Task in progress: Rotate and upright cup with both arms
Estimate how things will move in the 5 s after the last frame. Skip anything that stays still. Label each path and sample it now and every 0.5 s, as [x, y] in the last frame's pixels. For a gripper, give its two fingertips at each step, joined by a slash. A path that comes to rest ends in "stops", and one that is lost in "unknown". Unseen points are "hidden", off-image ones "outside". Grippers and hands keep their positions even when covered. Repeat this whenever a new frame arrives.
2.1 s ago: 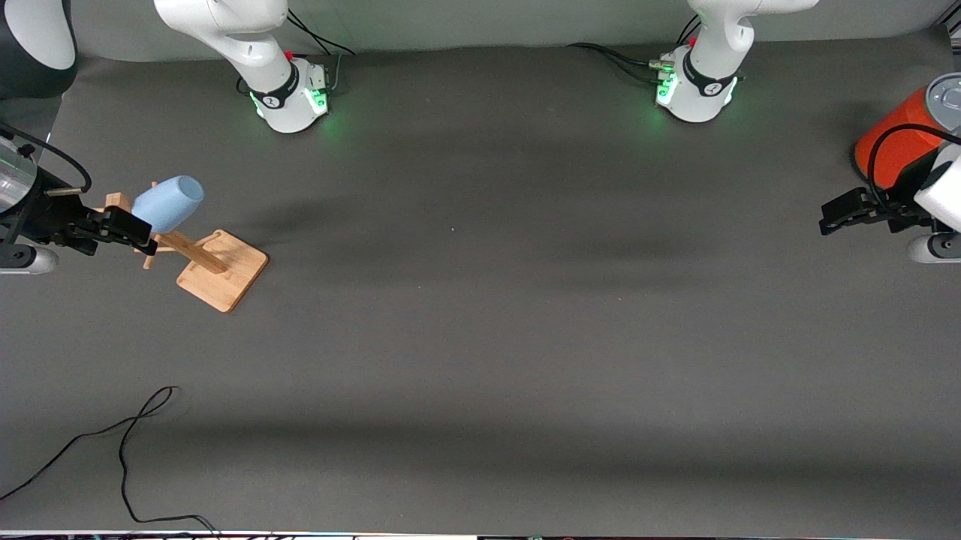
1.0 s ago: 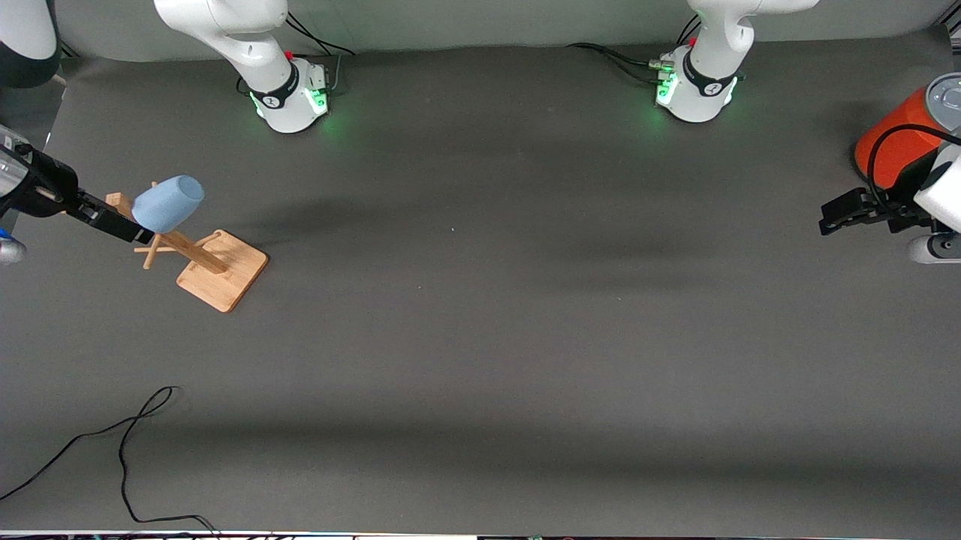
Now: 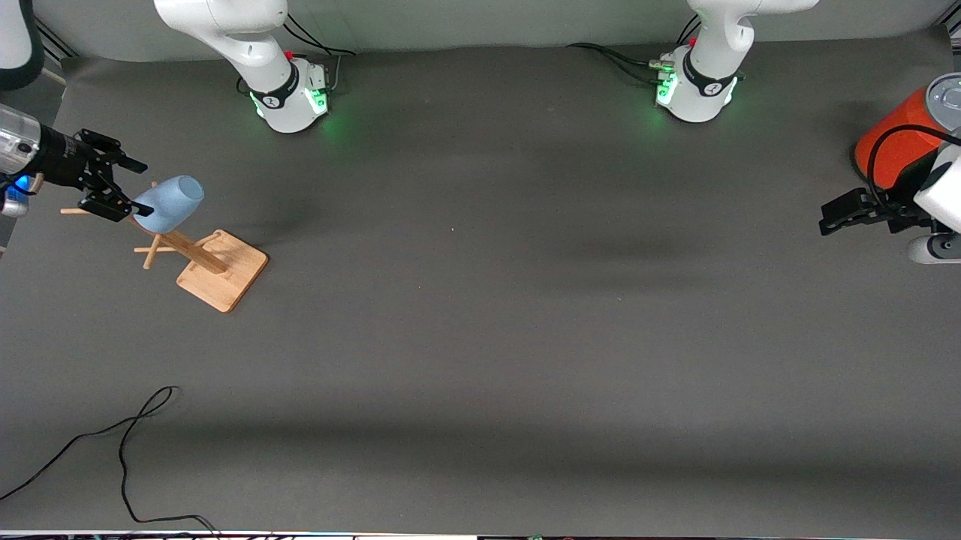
light blue cup: [168, 202] [168, 202] [169, 202] [170, 202] [170, 199] [179, 193] [213, 190] [318, 201] [420, 240] [486, 245] [492, 239]
robot's left gripper: [825, 229]/[889, 227] [825, 229]/[889, 227] [832, 229]/[897, 227] [828, 209]/[893, 206] [821, 206]/[888, 206] stops
robot's right gripper: [144, 170]/[150, 210] [159, 179]/[163, 218] [173, 183]/[174, 222] [178, 188]/[179, 219] [179, 186]/[180, 217] [172, 176]/[173, 209] [214, 172]/[215, 207] [322, 184]/[322, 222] [425, 224]/[424, 261] [486, 229]/[486, 260] [501, 219]/[504, 247]

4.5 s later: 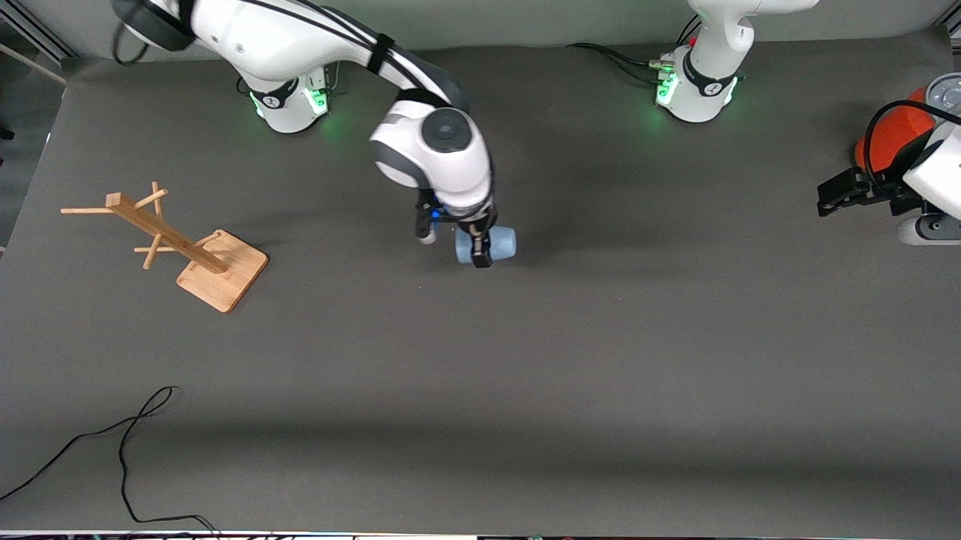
light blue cup: [486, 245] [492, 239] [498, 233] [503, 225] [503, 213] stops
robot's left gripper: [823, 210]/[891, 209] [820, 210]/[888, 210] [820, 211]/[887, 211] [819, 211]/[887, 211] [804, 203]/[871, 204] [747, 198]/[812, 193] [659, 196]/[720, 191] [551, 192]/[607, 181] [475, 193]/[520, 183] [465, 191]/[500, 181] [471, 210]/[504, 199]
robot's right gripper: [486, 229]/[486, 261] [501, 219]/[505, 247] [499, 215]/[503, 249] [503, 193]/[510, 229] [472, 201]/[485, 241] [363, 270]/[388, 309] [219, 297]/[263, 319] [128, 284]/[177, 295] [112, 256]/[163, 260] [100, 248]/[151, 252] [102, 255]/[153, 259]

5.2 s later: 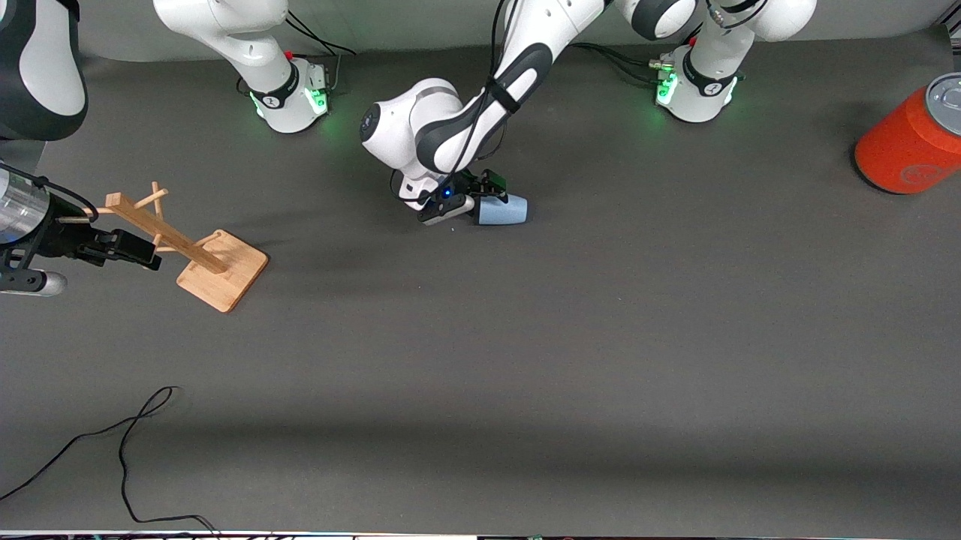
light blue cup: [503, 208] [503, 209] [503, 210] [496, 215] [495, 225] [511, 240] [516, 249] stops
robot's left gripper: [474, 211]/[505, 199] [479, 211]/[509, 199] [487, 213]/[514, 200] [503, 208]/[509, 205] [508, 221]/[511, 220] [528, 239]/[531, 239] [531, 252]/[534, 252] [523, 259]/[525, 259] [518, 259]/[533, 258] [508, 247]/[550, 245] [564, 207]/[613, 199]

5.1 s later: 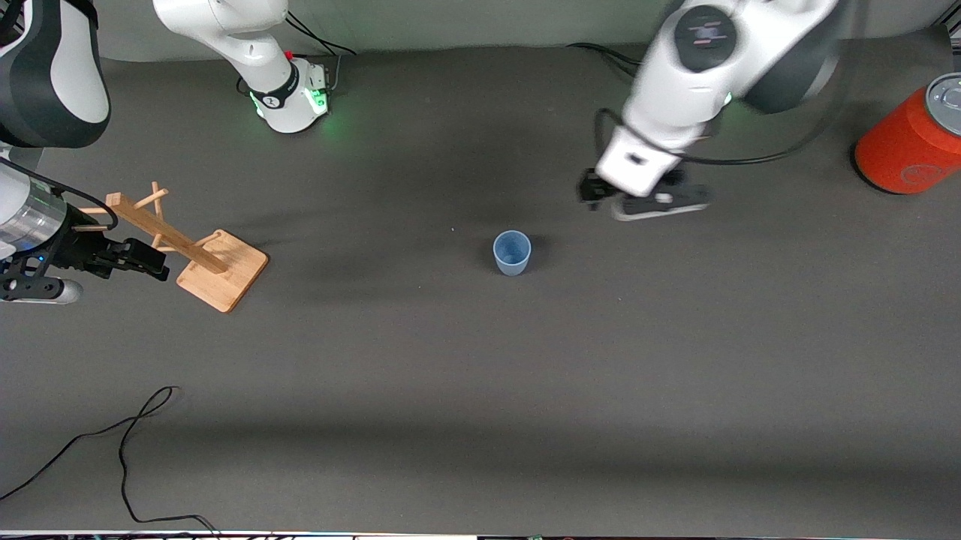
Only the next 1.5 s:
robot's left gripper: [590, 206]/[641, 198] [721, 210]/[777, 202] [803, 217]/[863, 214] [808, 219]/[870, 218]

